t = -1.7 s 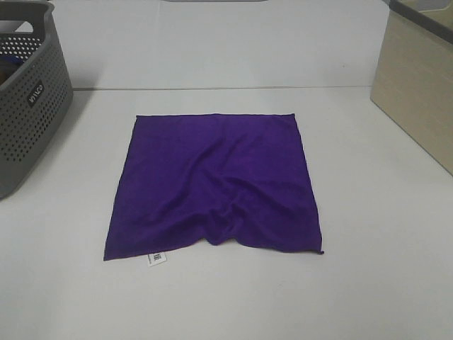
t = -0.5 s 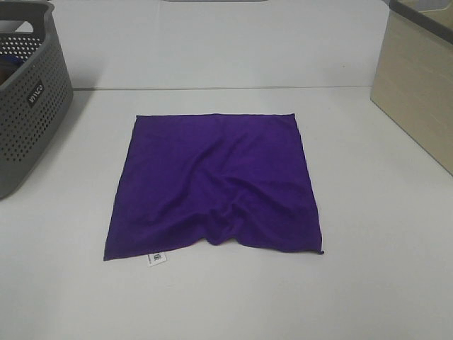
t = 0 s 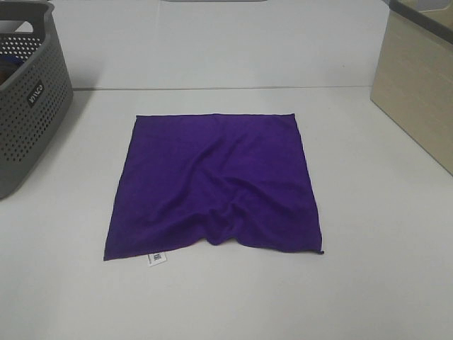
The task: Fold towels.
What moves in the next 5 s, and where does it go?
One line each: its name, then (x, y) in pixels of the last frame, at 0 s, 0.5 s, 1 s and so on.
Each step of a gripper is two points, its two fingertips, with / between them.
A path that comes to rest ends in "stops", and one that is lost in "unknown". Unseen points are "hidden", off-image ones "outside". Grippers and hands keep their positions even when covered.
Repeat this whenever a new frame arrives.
purple towel: (215, 183) (215, 183) (215, 183) (215, 183) (215, 183) (215, 183) (215, 183) (215, 183) (216, 183) (222, 181) (226, 180)
left gripper: outside outside outside outside (62, 193)/(118, 186) (88, 207)/(137, 197) (94, 214)/(142, 201) (94, 222)/(143, 209) (102, 228)/(150, 216) (157, 225)/(200, 217) (176, 227)/(199, 222)
right gripper: outside outside outside outside (418, 149)/(446, 165) (374, 194)/(407, 210) (335, 209)/(367, 222) (318, 209)/(351, 221) (313, 209)/(345, 225) (270, 210)/(296, 220) (270, 218)/(285, 222)

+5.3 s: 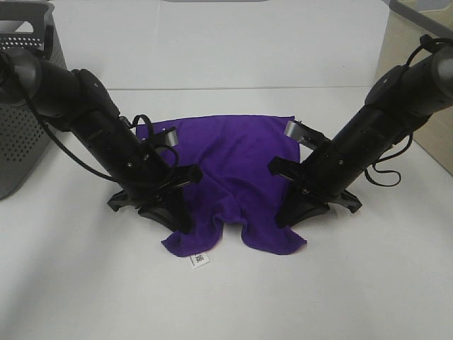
purple towel: (228, 180) (234, 181) (224, 137) (223, 132) (222, 127) (223, 130) (223, 130) (223, 130) (228, 130) (221, 121) (227, 116)
left gripper: (183, 229)/(190, 227) (166, 201)/(173, 197) (156, 123)/(162, 119) (158, 118)/(165, 114) (160, 113)/(168, 110) (130, 115)/(174, 112) (82, 135)/(125, 123) (101, 139)/(141, 125) (144, 135)/(189, 125) (150, 99)/(170, 92) (181, 78)/(187, 74)
right gripper: (278, 222)/(284, 224) (300, 216)/(306, 218) (293, 126)/(299, 128) (288, 116)/(294, 118) (282, 106)/(289, 108) (281, 121)/(309, 116) (295, 93)/(329, 88) (299, 93)/(334, 89) (299, 93)/(334, 89) (308, 62)/(346, 57) (314, 44)/(352, 38)

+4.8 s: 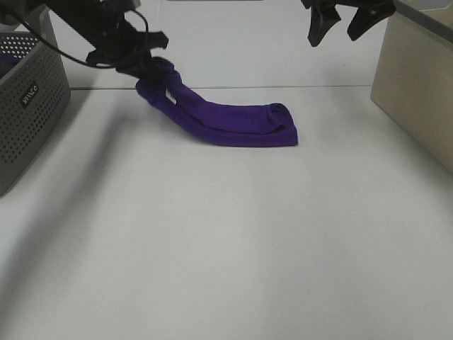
purple towel: (217, 116) (242, 116) (248, 120) (252, 128) stops
left gripper: (153, 76)/(159, 72) (223, 80)/(229, 76) (253, 93)/(259, 88) (249, 92)/(286, 87) (177, 56)/(215, 53) outside outside outside outside outside outside

